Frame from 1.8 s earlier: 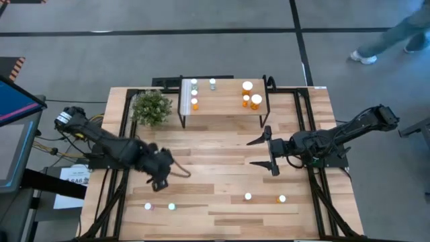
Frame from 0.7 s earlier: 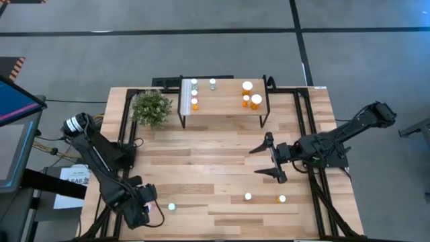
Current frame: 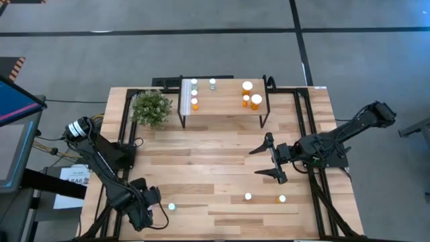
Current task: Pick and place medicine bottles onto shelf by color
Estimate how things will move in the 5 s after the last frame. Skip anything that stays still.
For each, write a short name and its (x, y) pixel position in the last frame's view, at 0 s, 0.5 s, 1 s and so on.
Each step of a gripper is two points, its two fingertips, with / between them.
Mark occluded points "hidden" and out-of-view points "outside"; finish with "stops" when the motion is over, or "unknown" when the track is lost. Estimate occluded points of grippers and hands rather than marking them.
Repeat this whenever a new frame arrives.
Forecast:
pink medicine bottle: (149, 206) (149, 206) (149, 206) (149, 206) hidden hidden hidden (196, 114) hidden hidden hidden
robot's left gripper: (148, 200)/(150, 212) (149, 201)/(150, 212) (147, 201)/(149, 211) (148, 203)/(150, 210) (151, 203)/(152, 207) (160, 178)/(161, 183) (180, 132)/(181, 137) (194, 107)/(195, 111) (200, 94)/(201, 97) (205, 90)/(207, 94) (203, 96)/(204, 100)
robot's right gripper: (256, 172)/(250, 154) (256, 173)/(250, 154) (256, 173)/(250, 154) (256, 173)/(250, 154) (256, 173)/(250, 154) (256, 173)/(250, 154) (256, 174)/(250, 156) (256, 175)/(250, 157) (256, 176)/(250, 158) (251, 180)/(246, 163) (249, 178)/(244, 160)

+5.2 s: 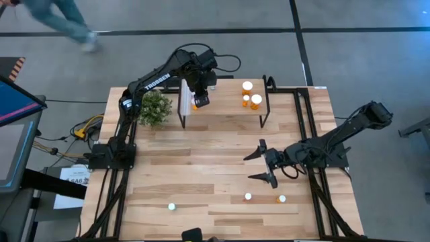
robot's left gripper: (203, 96)/(204, 100) (204, 95)/(205, 100) (205, 95)/(206, 99) (207, 85)/(208, 91) (213, 96)/(213, 103) (214, 105)/(214, 112) (208, 124)/(209, 131) (181, 124)/(183, 131) (167, 131)/(167, 138) stops
robot's right gripper: (248, 177)/(244, 160) (248, 177)/(244, 160) (248, 177)/(244, 160) (248, 177)/(244, 159) (243, 180)/(241, 164) (241, 181)/(241, 168) (243, 179)/(243, 166) (242, 180)/(240, 165) (246, 190)/(242, 173) (250, 196)/(244, 179) (250, 203)/(245, 187)

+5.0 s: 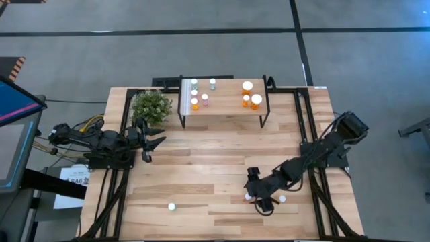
pink medicine bottle: (247, 197) (247, 197) (247, 197) (247, 196) (242, 181) (233, 143) (225, 112) (220, 91) (221, 93) (220, 96) (222, 98)
robot's right gripper: (250, 203)/(245, 187) (248, 205)/(244, 190) (248, 203)/(244, 192) (246, 200)/(245, 194) (243, 189)/(241, 184) (229, 145)/(229, 139) (221, 107)/(223, 102) (216, 95)/(218, 91) (219, 96)/(221, 92) (218, 98)/(220, 94) (220, 100)/(222, 96)

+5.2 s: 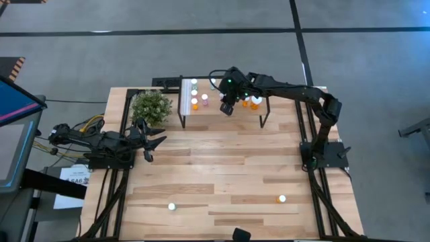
robot's right gripper: (221, 101)/(223, 97) (220, 102)/(224, 95) (223, 103)/(226, 96) (234, 94)/(238, 86) (249, 126)/(251, 116) (266, 163)/(267, 154) (271, 183)/(273, 174) (282, 197)/(283, 187) (284, 201)/(286, 190) (281, 202)/(282, 192) (279, 201)/(281, 191)

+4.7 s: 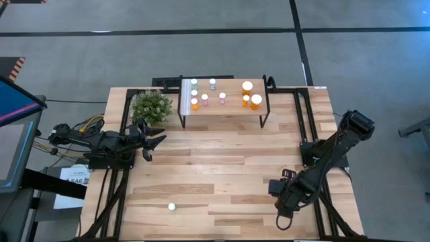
small orange medicine bottle: hidden hidden hidden hidden hidden hidden hidden (253, 141) (241, 111) (236, 94) (234, 90)
robot's right gripper: (280, 202)/(281, 191) (280, 202)/(281, 191) (281, 201)/(282, 191) (280, 201)/(282, 191) (283, 203)/(284, 193) (283, 200)/(284, 195) (274, 191)/(274, 184) (256, 155)/(258, 150) (242, 114)/(243, 109) (235, 95)/(237, 91) (236, 95)/(237, 90)

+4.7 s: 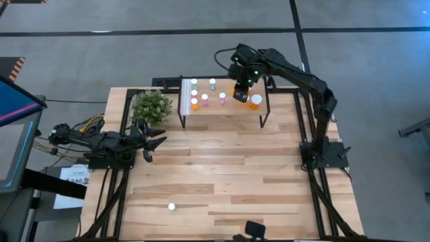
robot's right gripper: (235, 93)/(237, 88) (236, 95)/(237, 91) (235, 97)/(236, 92) (234, 96)/(235, 91) (234, 90)/(235, 85) (234, 94)/(236, 90) (234, 94)/(236, 90) (236, 96)/(238, 91) (237, 97)/(239, 90) (242, 88)/(245, 80) (243, 121)/(240, 113)

